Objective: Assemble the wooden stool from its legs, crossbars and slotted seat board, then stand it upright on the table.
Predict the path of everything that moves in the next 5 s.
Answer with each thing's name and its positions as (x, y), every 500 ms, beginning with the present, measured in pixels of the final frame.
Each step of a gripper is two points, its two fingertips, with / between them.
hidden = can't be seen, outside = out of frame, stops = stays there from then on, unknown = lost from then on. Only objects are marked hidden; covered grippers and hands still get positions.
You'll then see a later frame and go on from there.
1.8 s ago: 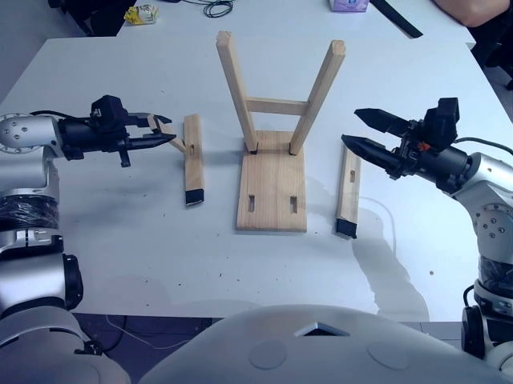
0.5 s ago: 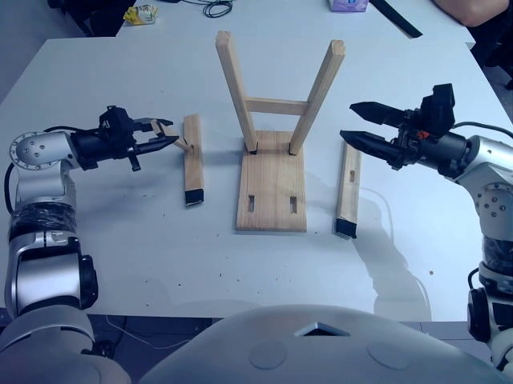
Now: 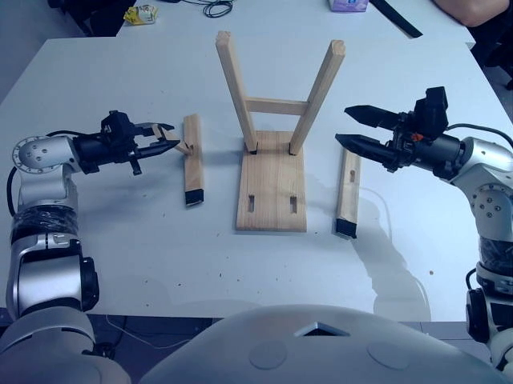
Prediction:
short wooden crossbar with taped ends: (172, 139) (176, 146) (179, 152) (181, 158) (183, 163) (185, 158) (186, 151) (188, 149) (188, 160) (188, 166) (185, 167)
slotted wooden leg with taped end: (193, 159) (194, 167) (194, 174) (194, 181) (194, 187) (197, 183) (200, 176) (202, 174) (202, 185) (202, 190) (202, 190)
left gripper: (175, 127)/(180, 142) (180, 135)/(184, 149) (185, 142)/(188, 157) (189, 148)/(190, 163) (192, 154)/(192, 168) (193, 148)/(193, 162) (193, 140)/(195, 153) (189, 140)/(195, 160) (181, 137)/(192, 158) (168, 120)/(186, 135) (152, 95)/(176, 100)
right gripper: (344, 110)/(335, 136) (341, 115)/(331, 141) (339, 121)/(328, 147) (339, 125)/(326, 149) (339, 127)/(324, 149) (338, 125)/(323, 147) (337, 122)/(323, 144) (339, 126)/(324, 147) (333, 133)/(320, 152) (329, 129)/(316, 147) (326, 120)/(314, 138)

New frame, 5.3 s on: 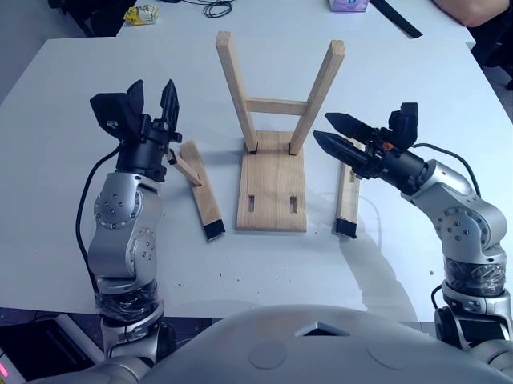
short wooden crossbar with taped ends: (184, 167) (183, 166) (187, 162) (184, 162) (186, 162) (187, 162) (187, 162) (193, 160) (189, 157) (180, 139) (148, 97)
slotted wooden leg with taped end: (202, 190) (202, 190) (204, 185) (204, 185) (204, 185) (204, 185) (204, 185) (206, 184) (206, 180) (200, 163) (181, 121)
left gripper: (142, 80)/(171, 79) (59, 0)/(104, 0) (150, 101)/(176, 96) (79, 56)/(104, 42) (157, 103)/(198, 101) (182, 141)/(217, 137) (194, 175)/(218, 168) (196, 189)/(211, 181) (200, 179)/(219, 174) (194, 158)/(208, 153) (175, 118)/(190, 115)
right gripper: (325, 114)/(313, 132) (323, 116)/(312, 133) (320, 113)/(309, 130) (322, 117)/(310, 134) (356, 137)/(340, 148) (359, 129)/(343, 140) (356, 114)/(340, 125) (349, 106)/(334, 119) (341, 108)/(325, 120) (334, 102)/(317, 114) (332, 94)/(313, 105)

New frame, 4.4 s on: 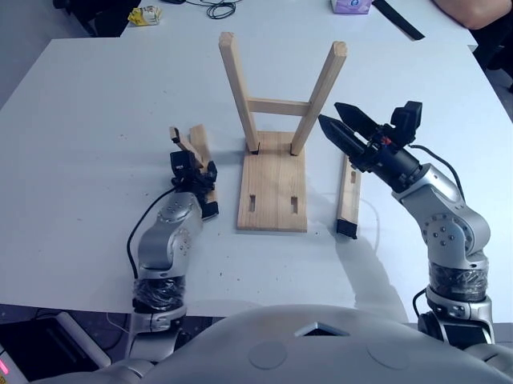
short wooden crossbar with taped ends: (186, 147) (155, 105) (123, 64) (118, 52) (126, 15) (152, 21) (183, 38) (198, 48) (203, 51) (208, 55) (229, 28)
slotted wooden leg with taped end: (204, 171) (185, 130) (166, 88) (179, 67) (218, 42) (249, 50) (278, 67) (292, 75) (296, 79) (300, 82) (307, 71)
left gripper: (197, 166)/(212, 161) (179, 126)/(193, 122) (161, 86)/(175, 84) (171, 64)/(189, 61) (203, 30)/(230, 29) (232, 43)/(260, 48) (260, 70)/(286, 80) (271, 84)/(296, 99) (271, 91)/(294, 108) (271, 98)/(293, 117) (266, 82)/(282, 108)
right gripper: (334, 103)/(318, 115) (332, 96)/(314, 107) (331, 88)/(309, 98) (311, 51)/(297, 75) (315, 8)/(303, 14) (297, 4)/(296, 13) (273, 9)/(286, 28) (267, 20)/(281, 43) (271, 36)/(280, 57) (276, 51)/(280, 71) (290, 42)/(292, 57)

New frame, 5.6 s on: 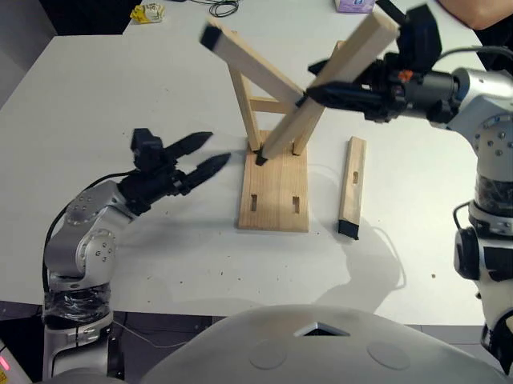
short wooden crossbar with taped ends: (253, 66) (290, 130) (286, 145) (281, 160) (275, 172) (269, 176) (264, 174) (261, 173) (260, 171) stops
slotted wooden leg with taped end: (327, 89) (356, 142) (348, 152) (341, 163) (334, 170) (327, 172) (320, 172) (315, 171) (315, 169) stops
left gripper: (213, 133)/(231, 154) (155, 150)/(177, 149) (152, 147)/(173, 146) (148, 145)/(170, 143) (149, 147)/(171, 145) (156, 153)/(178, 150) (169, 151)/(190, 149) (174, 147)/(196, 146) (168, 147)/(190, 145) (154, 160)/(175, 154) (143, 174)/(163, 165)
right gripper: (308, 68)/(305, 91) (336, 126)/(333, 148) (329, 138)/(327, 161) (322, 149)/(320, 174) (314, 157)/(313, 183) (307, 161)/(308, 186) (301, 161)/(301, 185) (303, 159)/(302, 185) (317, 152)/(314, 182) (358, 152)/(345, 154) (355, 168)/(341, 160)

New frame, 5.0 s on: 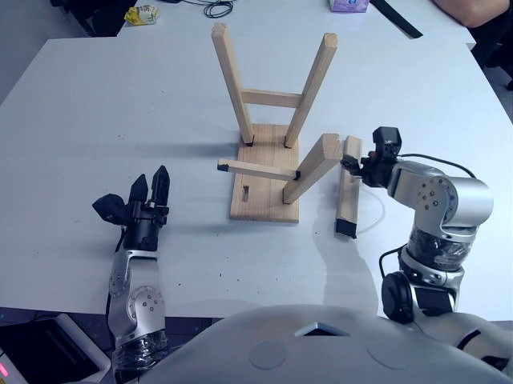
slotted wooden leg with taped end: (350, 186) (348, 193) (349, 195) (349, 195) (355, 193) (357, 193) (356, 193) (352, 193) (341, 195) (343, 194) (354, 191)
left gripper: (143, 174)/(163, 165) (141, 179)/(160, 170) (134, 191)/(155, 181) (134, 197)/(155, 186) (136, 181)/(156, 170) (134, 176)/(155, 166) (135, 184)/(156, 173) (132, 185)/(152, 173) stops
right gripper: (355, 168)/(341, 160) (357, 186)/(344, 178) (361, 174)/(348, 171) (353, 182)/(333, 188) (352, 190)/(332, 189) (359, 182)/(342, 173) (361, 178)/(345, 168) (349, 180)/(329, 177) (341, 179)/(320, 185) (355, 184)/(335, 198) (361, 176)/(341, 189)

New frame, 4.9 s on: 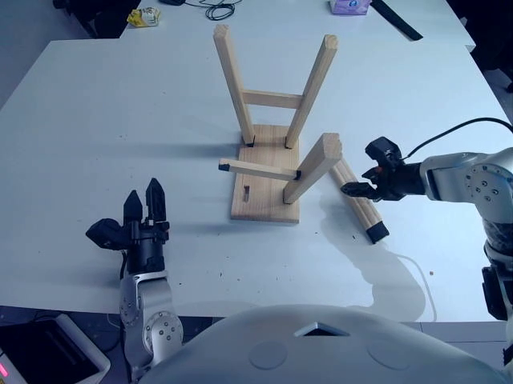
slotted wooden leg with taped end: (354, 191) (354, 191) (355, 191) (357, 190) (358, 188) (356, 187) (371, 125) (395, 24) (353, 19) (311, 15) (286, 12)
left gripper: (134, 190)/(153, 178) (134, 186)/(154, 174) (132, 183)/(152, 171) (130, 180)/(151, 168) (128, 176)/(149, 165) (127, 173)/(148, 161) (125, 142)/(147, 133) (122, 94)/(145, 87) (123, 58)/(154, 54) (124, 22)/(163, 20) (124, 0)/(168, 0)
right gripper: (361, 176)/(341, 189) (362, 174)/(341, 190) (371, 190)/(352, 205) (378, 199)/(360, 213) (377, 198)/(359, 210) (372, 196)/(356, 204) (383, 129)/(367, 134) (405, 20)/(389, 22) (365, 12)/(358, 14) (325, 5)/(327, 5) (301, 0)/(309, 0)

